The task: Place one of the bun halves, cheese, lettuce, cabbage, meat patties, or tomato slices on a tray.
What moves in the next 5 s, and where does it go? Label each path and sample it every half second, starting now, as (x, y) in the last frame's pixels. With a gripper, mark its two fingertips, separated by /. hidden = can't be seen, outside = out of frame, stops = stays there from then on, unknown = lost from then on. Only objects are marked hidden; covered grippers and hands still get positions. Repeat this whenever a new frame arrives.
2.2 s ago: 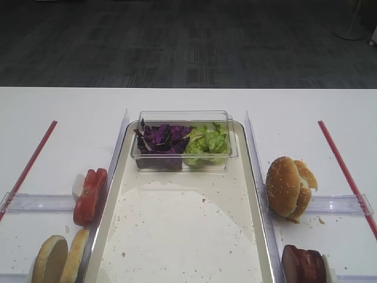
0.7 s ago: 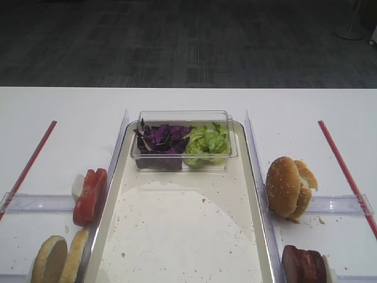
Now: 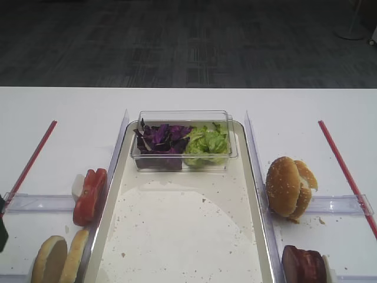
plain bun half: (72, 261) (72, 261) (72, 261) (72, 261) (72, 261) (70, 262) (67, 263) (64, 263) (67, 242) (75, 204) (99, 188)
robot's left gripper: outside (11, 251)/(62, 252) (64, 251)/(113, 255) (71, 253)/(119, 257) (69, 262)/(111, 267) (60, 271)/(94, 275) (71, 270)/(80, 271) (73, 269)/(76, 270) (74, 241)/(77, 241) (73, 192)/(76, 192) (89, 187)/(92, 187)

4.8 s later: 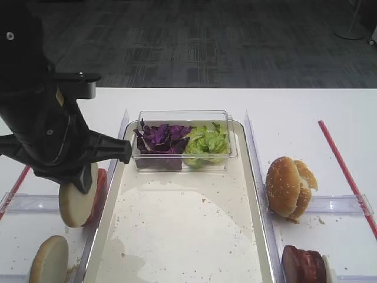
plain bun half: (78, 192) (133, 180) (191, 166) (189, 195) (187, 208) (184, 205) (184, 232) stops
robot's left gripper: (82, 187)/(85, 187) (148, 179)/(150, 179) (200, 160)/(202, 160) (196, 195)/(198, 194) (194, 207)/(196, 207) (169, 210)/(189, 205) (152, 218)/(189, 211) (152, 216)/(190, 208) (161, 174)/(199, 165) (143, 168)/(183, 161) (69, 173)/(111, 183)

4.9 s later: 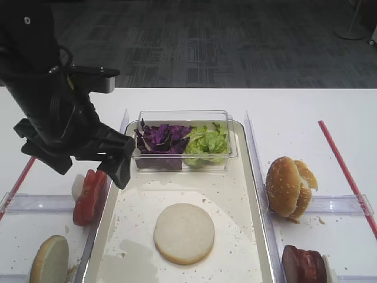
robot's left gripper: (75, 173)/(117, 182) (40, 166)/(84, 172) outside/(9, 160) outside outside outside outside outside stops

